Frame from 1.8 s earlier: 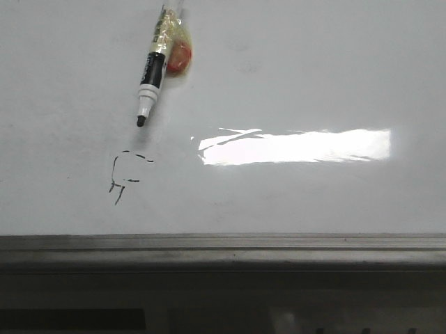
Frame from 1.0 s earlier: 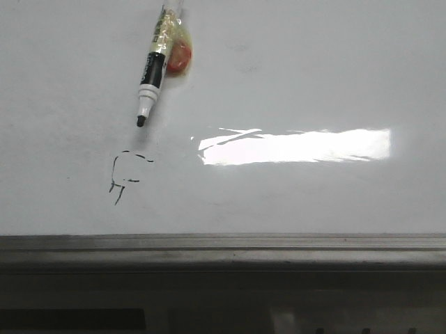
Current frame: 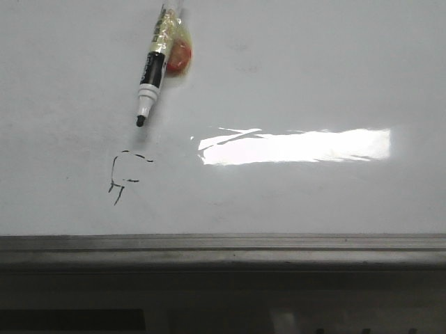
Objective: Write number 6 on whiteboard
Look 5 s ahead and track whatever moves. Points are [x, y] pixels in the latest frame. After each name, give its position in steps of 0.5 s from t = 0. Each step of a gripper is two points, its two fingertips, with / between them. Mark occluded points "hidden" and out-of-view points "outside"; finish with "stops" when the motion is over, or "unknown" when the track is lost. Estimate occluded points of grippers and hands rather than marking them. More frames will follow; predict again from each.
black-and-white marker with taped red magnet: [162, 49] [162, 49] [162, 49] [164, 50] [169, 50] [161, 60] [148, 71] [159, 101] [171, 117] [202, 93] [266, 43]
left gripper: outside outside outside [133, 59]/[90, 78] [166, 82]/[144, 84] [161, 109]/[150, 100] [141, 147]/[136, 130] [145, 214]/[145, 188] [151, 244]/[154, 211] [139, 163]/[136, 137] [120, 18]/[105, 8]

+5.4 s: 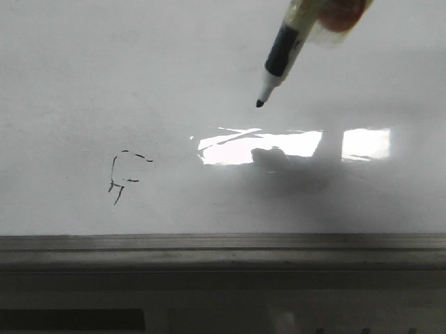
black-and-white marker with taped red magnet: [305, 13] [290, 7] [297, 5] [255, 83] [294, 83] [289, 32] [275, 3] hidden [172, 32] [132, 62] [120, 79]
left gripper: outside outside outside outside outside outside outside outside [122, 43]/[87, 51] [167, 67]/[122, 73] [181, 82]/[139, 87]
right gripper: outside outside outside [223, 40]/[242, 43] [264, 40]/[283, 42] outside outside outside outside outside outside

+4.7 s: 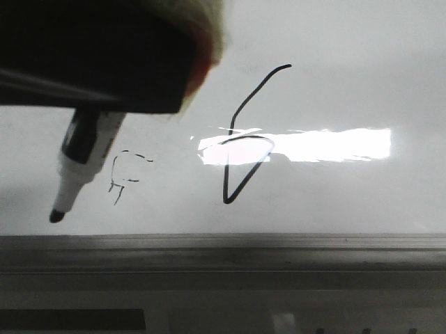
black-and-white marker with taped red magnet: [116, 74] [122, 83] [126, 92] [123, 99] [120, 106] [121, 84] [109, 81] [127, 82] [137, 82] stops
left gripper: [185, 77]/[136, 82] [179, 86]/[141, 91] [174, 96]/[145, 99] [172, 104]/[148, 107] [169, 113]/[150, 115] [157, 84]/[138, 91] [132, 87]/[116, 87] [151, 81]/[135, 85] [161, 84]/[144, 86] [162, 84]/[145, 86] outside
right gripper: outside outside [103, 4]/[133, 11] [95, 6]/[126, 14] [87, 8]/[120, 17] outside outside outside outside outside outside

